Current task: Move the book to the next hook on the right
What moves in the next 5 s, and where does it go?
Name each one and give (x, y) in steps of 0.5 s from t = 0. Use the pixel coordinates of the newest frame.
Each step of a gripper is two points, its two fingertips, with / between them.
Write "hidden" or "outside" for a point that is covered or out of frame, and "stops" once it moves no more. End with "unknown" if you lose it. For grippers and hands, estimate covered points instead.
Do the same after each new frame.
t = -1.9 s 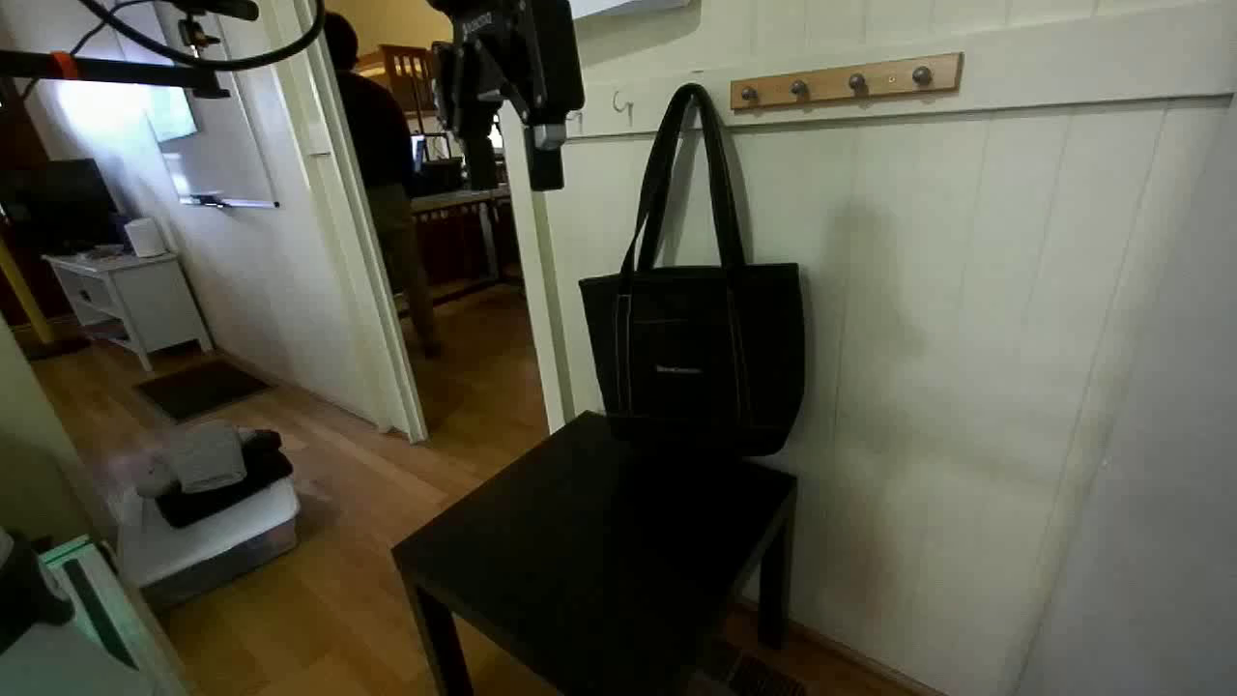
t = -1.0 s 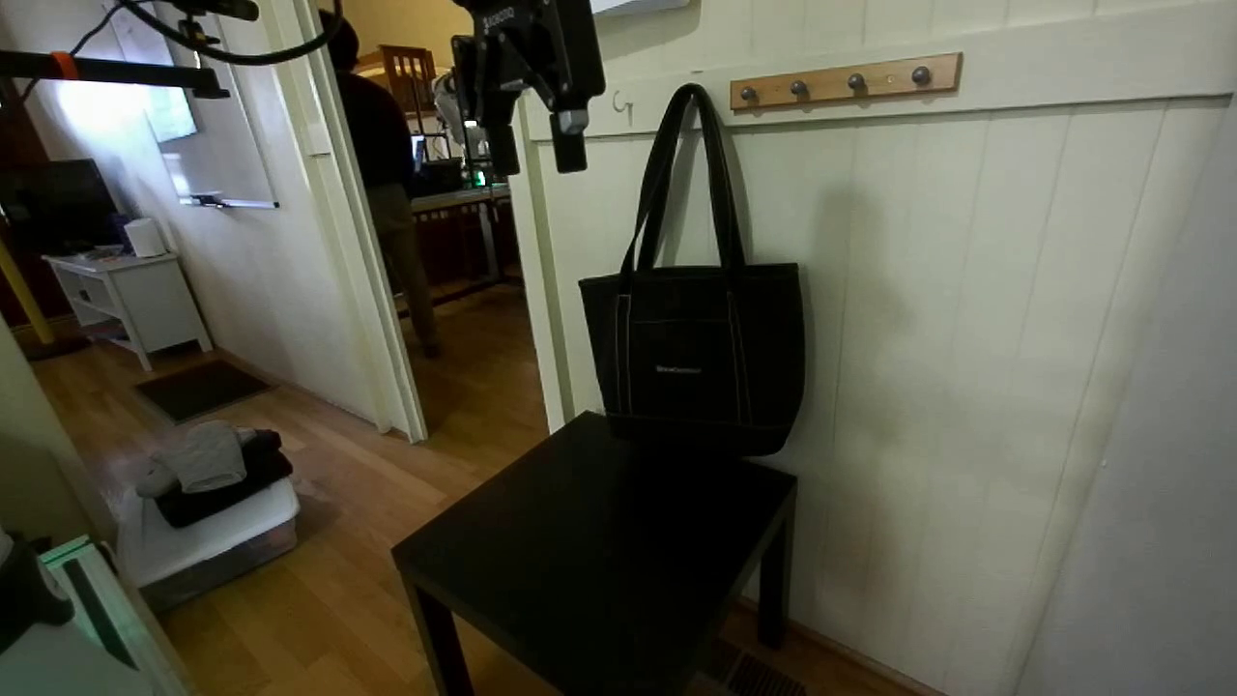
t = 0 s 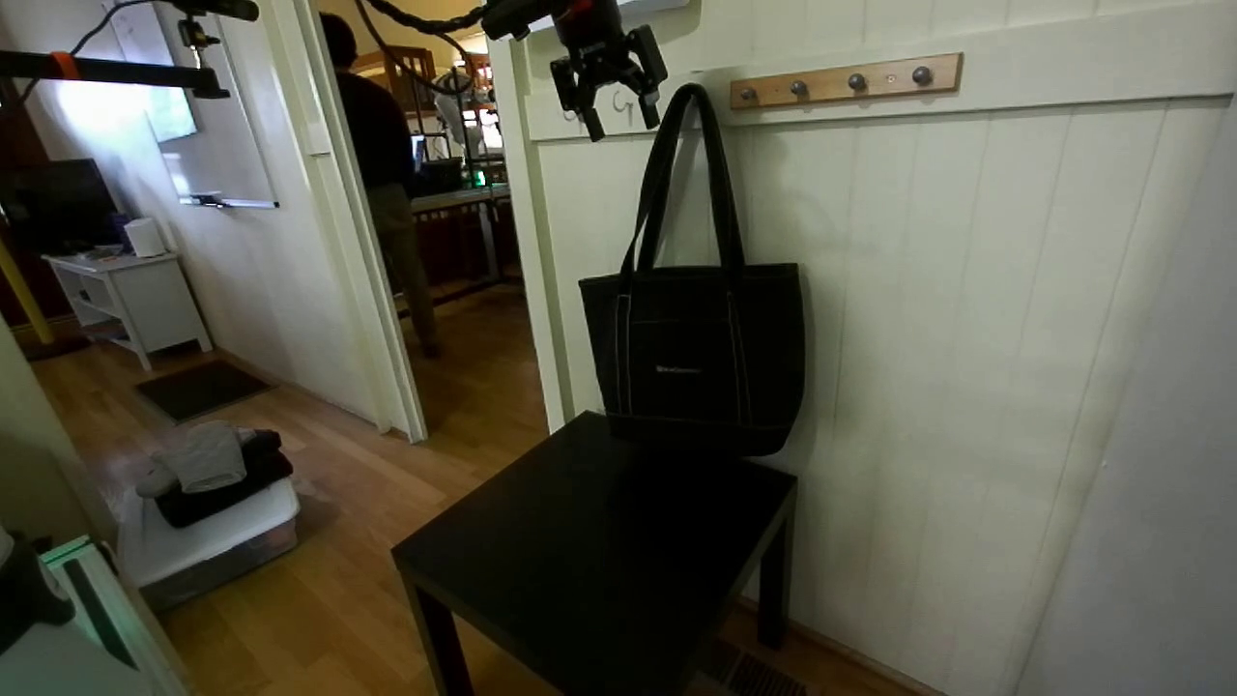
gripper: (654, 125)/(603, 139) (649, 132)/(602, 143) (662, 138)/(618, 145) (671, 152)/(631, 154) (660, 153)/(630, 154) (650, 159)/(622, 160) (661, 160)/(636, 159) (658, 166)/(638, 167) (658, 168)/(640, 172) (666, 169)/(648, 176) (673, 163)/(655, 169)

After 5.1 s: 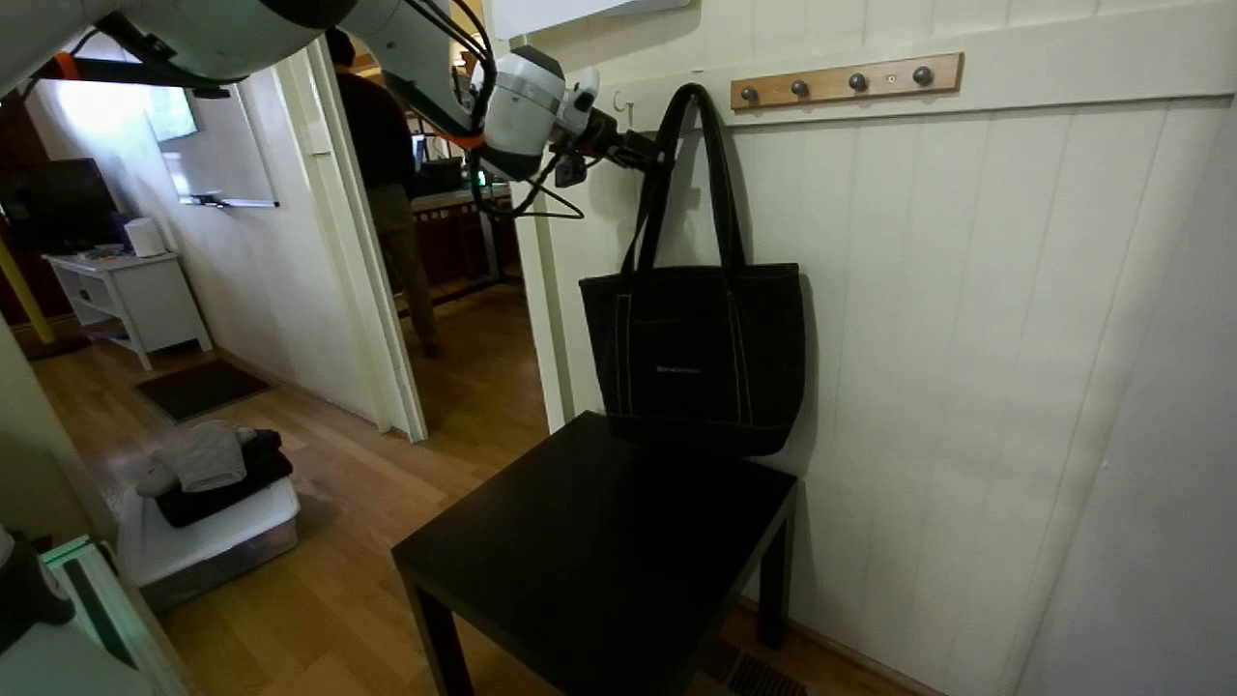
black tote bag: (696, 325) (696, 325) (696, 325) (691, 323) (688, 319) (687, 308) (700, 288) (689, 304) (671, 307) (680, 304) (693, 301)
gripper: (674, 163)/(655, 169) (681, 158)/(661, 163) (680, 160)/(670, 162) (674, 155)/(673, 155) (676, 136)/(674, 136) (687, 110)/(686, 110) (695, 75)/(694, 75) (682, 102)/(681, 102) (677, 108)/(676, 108) (699, 88)/(698, 89) (710, 92)/(708, 92)

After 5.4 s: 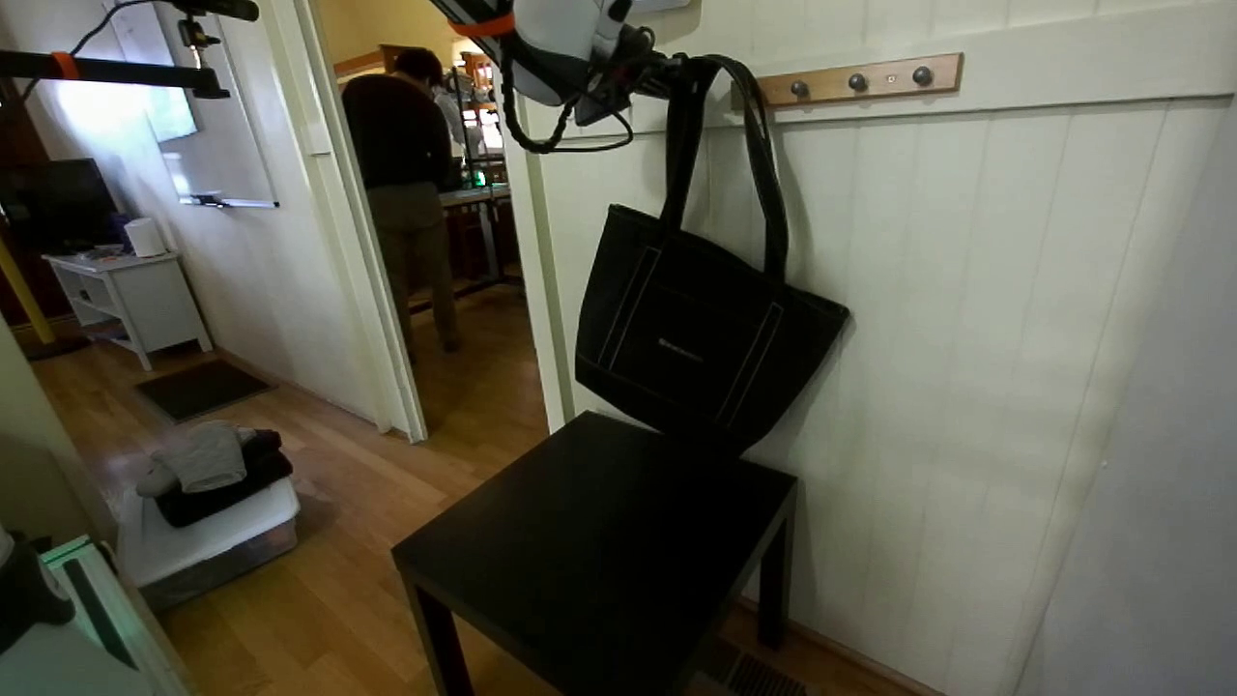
black tote bag: (703, 298) (708, 303) (707, 306) (705, 307) (710, 313) (716, 316) (721, 314) (726, 312) (733, 313) stops
gripper: (704, 95)/(701, 96) (710, 98)/(707, 100) (705, 107)/(702, 108) (706, 111)/(702, 112) (707, 119)/(704, 120) (720, 123)/(716, 124) (727, 120)/(724, 122) (721, 117)/(717, 118) (729, 107)/(726, 109) (730, 112)/(727, 114) (729, 119)/(726, 121)

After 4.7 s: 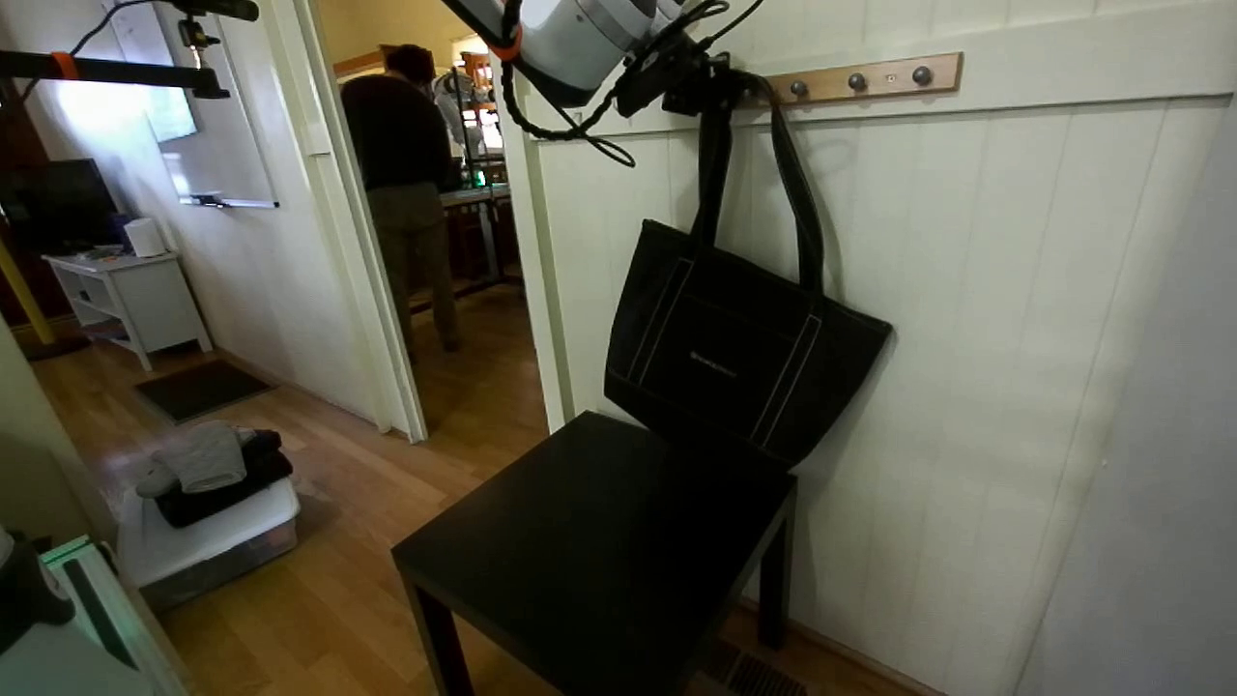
black tote bag: (742, 317) (733, 310) (743, 314) (740, 315) (740, 316) (741, 322) (755, 331) stops
gripper: (730, 115)/(726, 117) (729, 119)/(726, 121) (729, 120)/(726, 122) (730, 120)/(727, 122) (733, 121)/(715, 130) (735, 120)/(693, 141) (737, 116)/(690, 138) (730, 120)/(683, 138) (716, 129)/(668, 143) (698, 137)/(650, 146) (691, 134)/(641, 142)

